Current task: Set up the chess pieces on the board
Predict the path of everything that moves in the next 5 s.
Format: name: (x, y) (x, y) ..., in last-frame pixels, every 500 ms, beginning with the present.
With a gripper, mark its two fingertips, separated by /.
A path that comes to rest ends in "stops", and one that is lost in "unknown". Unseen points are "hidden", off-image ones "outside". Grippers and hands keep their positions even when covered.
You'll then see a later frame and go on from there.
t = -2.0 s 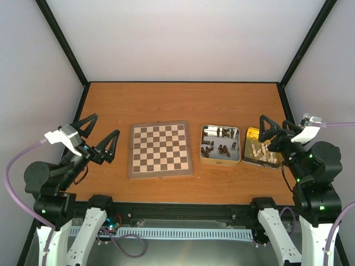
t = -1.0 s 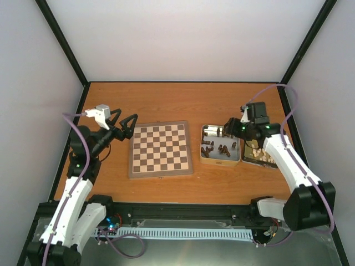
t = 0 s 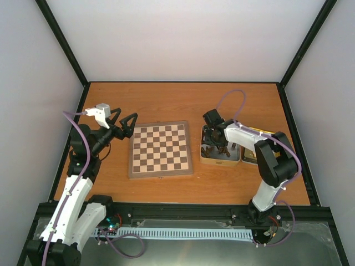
dark pawn: (212, 144) hidden hidden hidden hidden hidden (137, 163) stops
robot's left gripper: (120, 109)/(137, 114) (119, 109)/(136, 114) (98, 111)/(118, 108) (75, 122)/(95, 110) (74, 123)/(94, 110) (74, 123)/(94, 110) (74, 123)/(94, 110) (84, 117)/(104, 108) (94, 107)/(115, 104) (97, 102)/(119, 100) (96, 102)/(118, 100)
robot's right gripper: (211, 141)/(216, 141) (213, 140)/(215, 140) (172, 136)/(173, 135) (135, 158)/(136, 157) (136, 162)/(138, 161) (134, 163)/(137, 161) (131, 161)/(137, 158) (151, 139)/(158, 137) (210, 138)/(217, 138) (217, 143)/(222, 144) (218, 145)/(222, 146)

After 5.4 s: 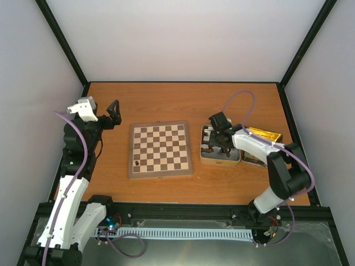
robot's left gripper: (96, 103)/(117, 101) (92, 104)/(114, 101) (84, 106)/(107, 100) stops
robot's right gripper: (217, 141)/(220, 141) (182, 141)/(185, 141) (141, 165)/(143, 164) (135, 169)/(138, 168) (133, 170)/(137, 167) (135, 170)/(138, 169) (133, 170)/(138, 167) (148, 154)/(155, 151) (219, 137)/(227, 138) (234, 143)/(239, 144) (232, 143)/(238, 145)

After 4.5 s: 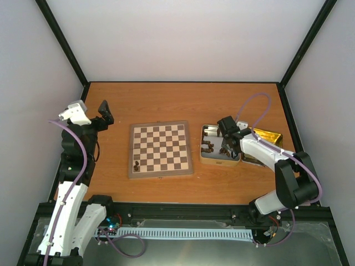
robot's right gripper: (233, 143)/(238, 144) (232, 143)/(238, 145) (233, 142)/(238, 144) (233, 139)/(236, 140) (207, 132)/(210, 132) (152, 156)/(155, 155) (142, 164)/(146, 162) (142, 166)/(146, 164) (141, 168)/(145, 166) (146, 162)/(152, 159) (205, 134)/(214, 135)

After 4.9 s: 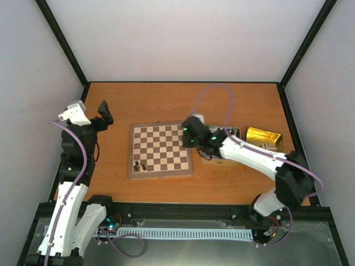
dark pawn: hidden (222, 151) hidden hidden hidden hidden hidden hidden hidden (143, 162) (143, 162)
robot's right gripper: (183, 136)/(191, 136) (218, 138)/(227, 140) (223, 147)/(229, 149) (225, 149)/(227, 149) (222, 140)/(223, 140) (171, 152)/(172, 151) (151, 160)/(152, 160) (143, 161)/(145, 160) (141, 161)/(145, 159) (143, 154)/(150, 152) (211, 136)/(219, 138)

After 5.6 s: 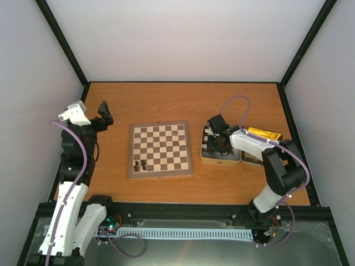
dark pawn: hidden hidden hidden hidden (175, 165) (175, 165) (175, 166) (175, 166) (174, 165) (171, 159) (166, 143)
robot's left gripper: (82, 108)/(105, 102) (82, 108)/(105, 102) (98, 104)/(119, 104) (149, 118)/(160, 120) (137, 119)/(153, 118) (112, 106)/(134, 107) (111, 110)/(133, 112) (111, 111)/(133, 112) (112, 112)/(134, 113) (124, 116)/(143, 118) (143, 141)/(153, 141)
robot's right gripper: (211, 146)/(218, 147) (212, 147)/(217, 148) (215, 141)/(218, 141) (196, 134)/(199, 134) (172, 147)/(174, 148) (174, 165)/(177, 166) (172, 166)/(177, 167) (174, 165)/(180, 165) (173, 163)/(177, 164) (170, 156)/(172, 156) (169, 140)/(170, 142)

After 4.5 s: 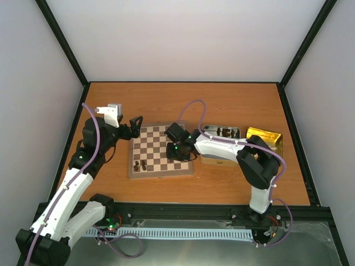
dark pawn: (171, 160) (166, 143) (163, 140) (161, 141) (161, 140) (158, 145) (153, 155) (150, 161) stops
robot's left gripper: (123, 115)/(143, 118) (143, 141)/(153, 141) (155, 146)/(161, 145) (158, 143)/(162, 142) (159, 142)/(161, 142) (157, 139)/(158, 139) (149, 156)/(151, 156) (150, 161)/(151, 161) (149, 159)/(154, 160) (150, 136)/(158, 138) (137, 120)/(151, 124)
robot's right gripper: (170, 156)/(172, 157) (169, 140)/(170, 142) (164, 138)/(165, 141) (161, 138)/(162, 141) (160, 139)/(161, 141) (167, 135)/(173, 145) (186, 136)/(195, 143) (187, 141)/(197, 147) (187, 142)/(198, 148) (208, 134)/(220, 138) (209, 138)/(216, 143)

